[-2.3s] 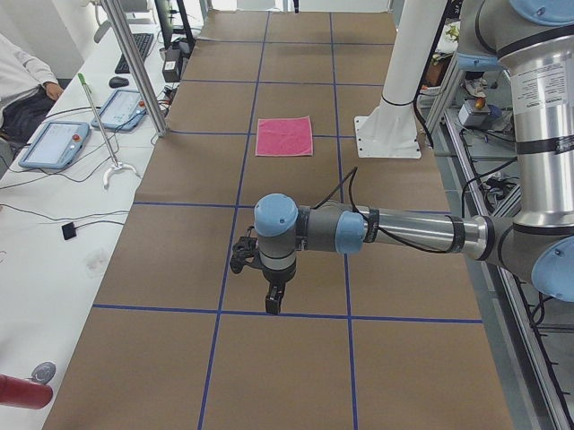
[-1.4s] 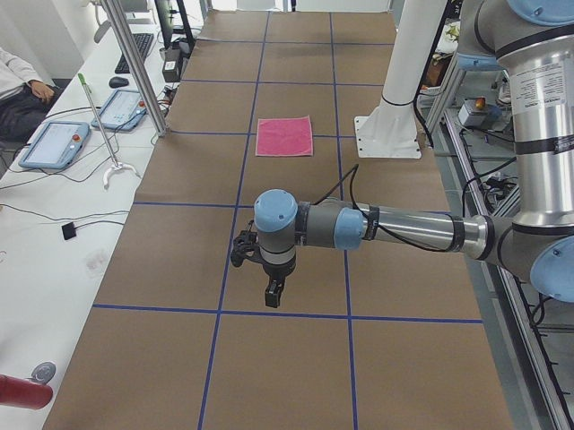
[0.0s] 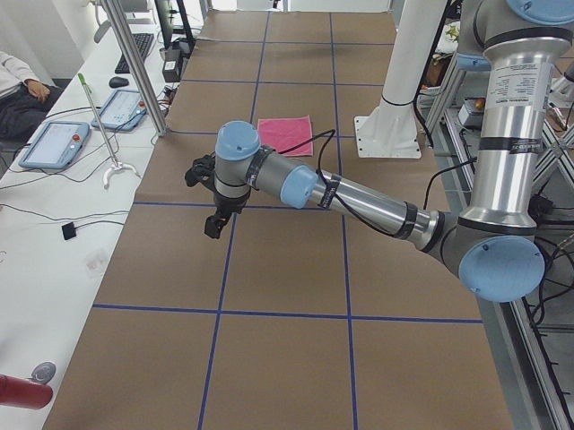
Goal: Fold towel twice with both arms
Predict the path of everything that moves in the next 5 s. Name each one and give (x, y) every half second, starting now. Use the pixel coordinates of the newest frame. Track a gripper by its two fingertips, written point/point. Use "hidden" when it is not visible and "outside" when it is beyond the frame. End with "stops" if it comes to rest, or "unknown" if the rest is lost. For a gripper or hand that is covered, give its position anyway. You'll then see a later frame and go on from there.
robot's left gripper: (216, 236)/(236, 214) (235, 206)/(249, 184) (253, 171)/(258, 148) (269, 157)/(269, 136) (287, 151)/(282, 131) (296, 149)/(291, 130) (299, 149)/(294, 130) (299, 150)/(294, 131) (299, 151)/(294, 132) (301, 153)/(296, 133) (309, 154)/(304, 136)
robot's right gripper: (275, 9)/(271, 1) (275, 23)/(273, 17) (277, 45)/(280, 40) (282, 65)/(290, 63) (289, 85)/(300, 83) (291, 105)/(302, 104) (295, 110)/(307, 108) (301, 115)/(309, 114) (304, 118)/(311, 117) (306, 117)/(306, 117) (304, 115)/(304, 115)

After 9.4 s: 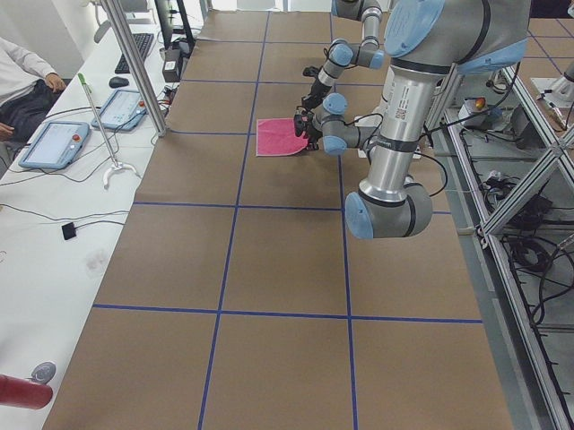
robot's left gripper: (306, 149)/(305, 139) (306, 151)/(305, 142) (309, 151)/(308, 143) (309, 150)/(309, 144) (310, 153)/(309, 147) (311, 152)/(310, 146) (313, 151)/(313, 146) (314, 149)/(314, 148) (315, 144)/(315, 144) (318, 138)/(318, 138) (311, 135)/(311, 135)
robot's right gripper: (304, 115)/(304, 115) (303, 115)/(304, 115) (304, 115)/(304, 115) (303, 115)/(304, 115) (304, 115)/(304, 115) (304, 115)/(304, 115) (304, 115)/(304, 115) (303, 115)/(303, 115) (302, 114)/(303, 114) (309, 105)/(309, 105) (313, 103)/(313, 103)

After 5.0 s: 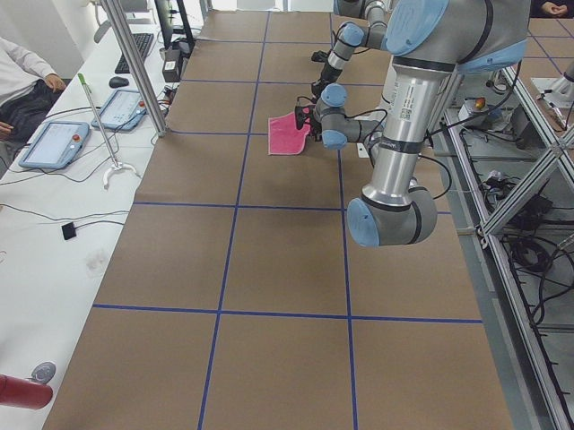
robot's left gripper: (310, 135)/(310, 135) (302, 130)/(302, 130) (293, 130)/(293, 130) (286, 134)/(286, 134) (281, 137)/(281, 137) (279, 139)/(279, 139) (277, 141)/(277, 141) (274, 145)/(274, 144) (274, 144)/(274, 143) (273, 148)/(272, 137) (275, 146)/(273, 128)
robot's right gripper: (313, 103)/(313, 103) (306, 104)/(306, 104) (295, 103)/(295, 103) (287, 103)/(287, 103) (282, 102)/(282, 102) (281, 105)/(281, 105) (278, 108)/(278, 108) (276, 111)/(276, 111) (275, 112)/(275, 112) (267, 109)/(274, 108) (265, 99)/(276, 95)

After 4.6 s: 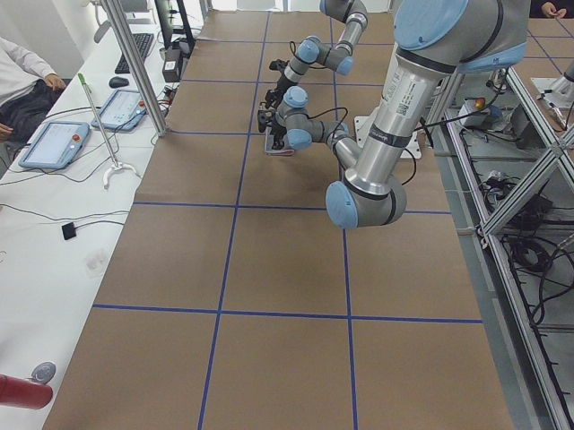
pink and grey towel: (280, 135) (280, 135) (280, 135) (280, 135) (280, 135) (280, 135) (280, 135) (280, 135) (280, 136) (280, 136) (278, 147)
robot's left gripper: (273, 149)/(272, 133) (276, 147)/(274, 128) (286, 154)/(281, 136) (294, 156)/(287, 140) (293, 155)/(287, 144) (294, 156)/(287, 146) (294, 155)/(288, 146) (295, 154)/(290, 147) (293, 151)/(292, 149) (292, 150)/(292, 150) (289, 156)/(288, 156)
robot's right gripper: (266, 108)/(275, 106) (264, 95)/(274, 90) (257, 75)/(263, 67) (258, 64)/(261, 55) stops

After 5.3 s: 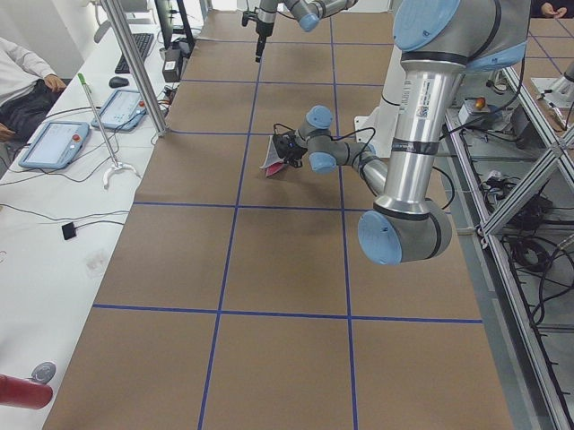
pink and grey towel: (277, 156) (279, 151) (282, 146) (284, 142) stops
robot's left gripper: (286, 162)/(286, 162) (286, 151)/(286, 151) (287, 137)/(287, 136) (289, 127)/(289, 126) (290, 124)/(290, 123) (288, 130)/(286, 114) (277, 138)/(278, 121) (264, 166)/(272, 150) (247, 209)/(260, 190) (240, 270)/(254, 244) (253, 304)/(264, 273)
robot's right gripper: (258, 62)/(261, 53) (258, 62)/(261, 53) (258, 62)/(261, 53) (258, 63)/(261, 53) (258, 63)/(261, 53) (257, 62)/(260, 52) (257, 49)/(258, 39) (270, 24)/(268, 15) (284, 8)/outside (288, 8)/outside (288, 8)/outside

